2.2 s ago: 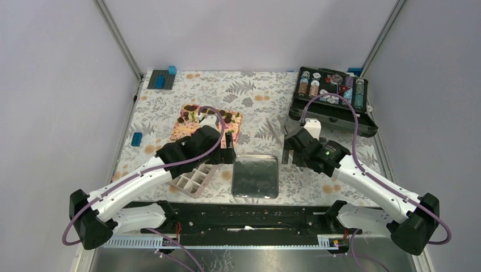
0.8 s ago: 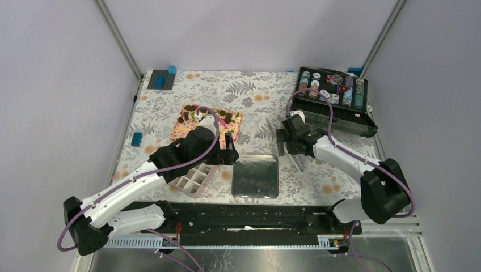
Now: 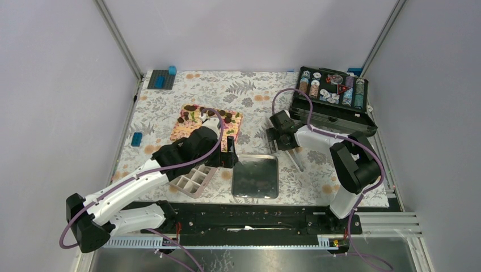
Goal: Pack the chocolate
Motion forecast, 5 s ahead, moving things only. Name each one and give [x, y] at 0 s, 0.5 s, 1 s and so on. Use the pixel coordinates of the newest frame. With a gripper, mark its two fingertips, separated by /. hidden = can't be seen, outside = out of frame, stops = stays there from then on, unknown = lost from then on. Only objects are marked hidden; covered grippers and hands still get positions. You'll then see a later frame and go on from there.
metal tongs: [286, 145] [281, 145] [280, 144] [276, 140] [270, 134] [261, 123] stops
robot's left gripper: [216, 156]/[237, 159] [216, 156]/[237, 159] [214, 157]/[236, 160] [213, 157]/[235, 158] [212, 154]/[235, 154] [209, 155]/[231, 153] [205, 157]/[227, 153] [204, 160]/[227, 156] [207, 152]/[231, 150] [234, 135]/[257, 135] [250, 128]/[270, 128]
robot's right gripper: [276, 150]/[294, 145] [275, 150]/[288, 147] [275, 147]/[284, 145] [276, 142]/[283, 141] [266, 142]/[273, 140] [256, 124]/[264, 124] [254, 120]/[263, 121] [249, 120]/[268, 123] [255, 88]/[278, 90] [301, 115]/[327, 119] [321, 131]/[347, 136]

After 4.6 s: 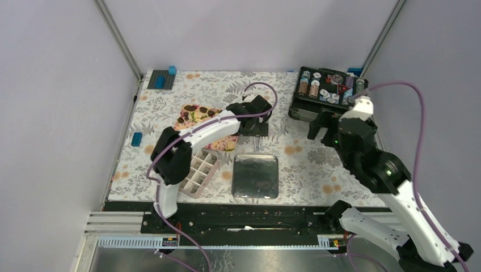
metal tongs: [258, 124] [258, 124] [258, 124] [257, 124] [256, 122] [245, 118] [224, 128] [210, 138] [215, 134] [220, 135] [224, 134]
robot's left gripper: [240, 133]/[262, 134] [249, 128]/[269, 128] [248, 129]/[265, 129] [250, 128]/[264, 128] [255, 126]/[259, 126] [246, 111]/[250, 111] [220, 123]/[225, 124] [208, 142]/[217, 144] [211, 140]/[222, 141] [216, 141]/[226, 142] [220, 138]/[230, 138]
robot's right gripper: [312, 122]/[337, 127] [321, 132]/[347, 138] [325, 137]/[351, 143] [326, 137]/[353, 143] [327, 137]/[353, 143] [330, 136]/[356, 143] [330, 134]/[355, 141] stops

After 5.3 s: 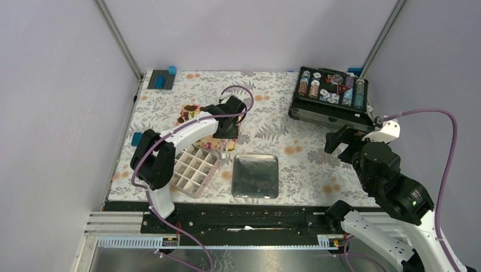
metal tongs: [226, 133] [226, 131] [215, 135] [195, 149] [183, 160] [181, 162] [182, 159] [182, 161] [182, 159] [182, 148] [184, 131]
robot's left gripper: [221, 137]/[231, 137] [224, 135]/[230, 136] [217, 134]/[225, 134] [193, 153]/[201, 152] [179, 162]/[187, 161] [177, 164]/[185, 163] [177, 161]/[185, 160] [178, 162]/[186, 161] [179, 163]/[189, 161] [182, 151]/[186, 150] [183, 135]/[188, 134]
robot's right gripper: [328, 133]/[352, 140] [328, 133]/[353, 141] [328, 133]/[352, 141] [325, 133]/[350, 140] [322, 131]/[346, 138] [320, 132]/[344, 139] stops

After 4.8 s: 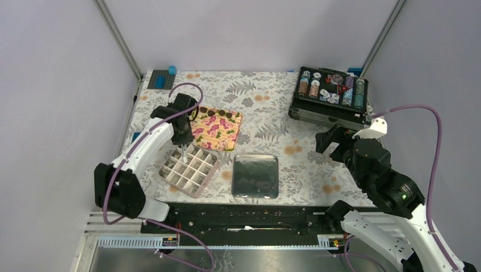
metal tongs: [183, 136] [185, 123] [181, 122] [179, 122] [176, 123] [178, 125] [179, 125] [178, 130] [177, 148] [178, 162] [180, 169]
dark chocolate piece: hidden hidden hidden hidden hidden hidden hidden hidden [181, 126] [183, 140] [187, 149]
robot's left gripper: [182, 143]/[186, 142] [182, 133]/[190, 131] [181, 132]/[189, 130] [179, 129]/[187, 126] [175, 135]/[183, 132] [178, 135]/[185, 132] [180, 133]/[185, 131] [176, 132]/[182, 130] [175, 150]/[182, 147] [176, 165]/[182, 162] [181, 172]/[187, 169]
robot's right gripper: [317, 134]/[341, 140] [319, 136]/[343, 143] [320, 137]/[343, 144] [316, 135]/[339, 142] [316, 135]/[340, 141] [315, 134]/[338, 141] [312, 134]/[335, 140] [312, 134]/[335, 140] [309, 132]/[332, 138] [301, 130]/[324, 134] [300, 129]/[323, 133]

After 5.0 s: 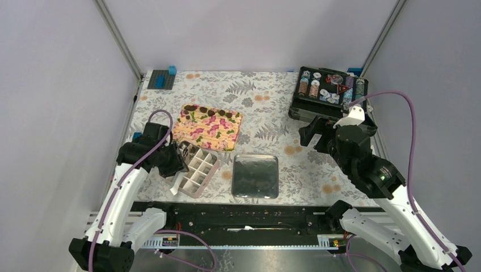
metal tongs: [180, 170] [181, 168] [181, 162] [180, 141] [185, 127] [186, 126] [187, 126] [188, 126] [188, 125] [186, 127] [186, 145]
robot's left gripper: [181, 172]/[187, 169] [182, 171]/[188, 168] [184, 167]/[185, 166] [181, 145]/[184, 144] [185, 137]/[191, 135] [185, 135]/[192, 133] [186, 134]/[193, 131] [186, 130]/[194, 127] [187, 130]/[193, 129] [185, 132]/[191, 130] [184, 146]/[191, 144]
robot's right gripper: [300, 129]/[323, 133] [300, 130]/[323, 134] [299, 131]/[322, 135] [300, 131]/[323, 135] [304, 133]/[327, 137] stops

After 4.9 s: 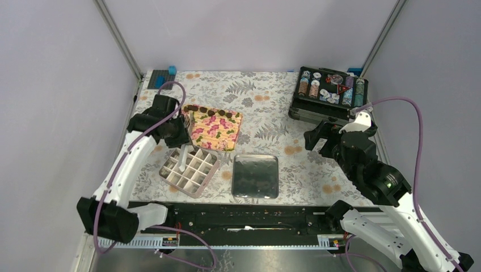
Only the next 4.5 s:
metal tongs: [186, 142] [185, 169] [188, 173] [190, 174] [190, 172] [191, 168] [189, 144] [186, 127] stops
brown chocolate piece: [188, 118] [189, 144] [193, 150] [195, 153] hidden hidden hidden hidden hidden hidden
robot's left gripper: [185, 144]/[191, 142] [184, 168]/[190, 166] [188, 175]/[194, 173] [191, 174]/[197, 172] [192, 174]/[199, 172] [193, 171]/[197, 170] [187, 147]/[191, 146] [183, 133]/[190, 132] [183, 133]/[190, 131] [184, 130]/[192, 128]

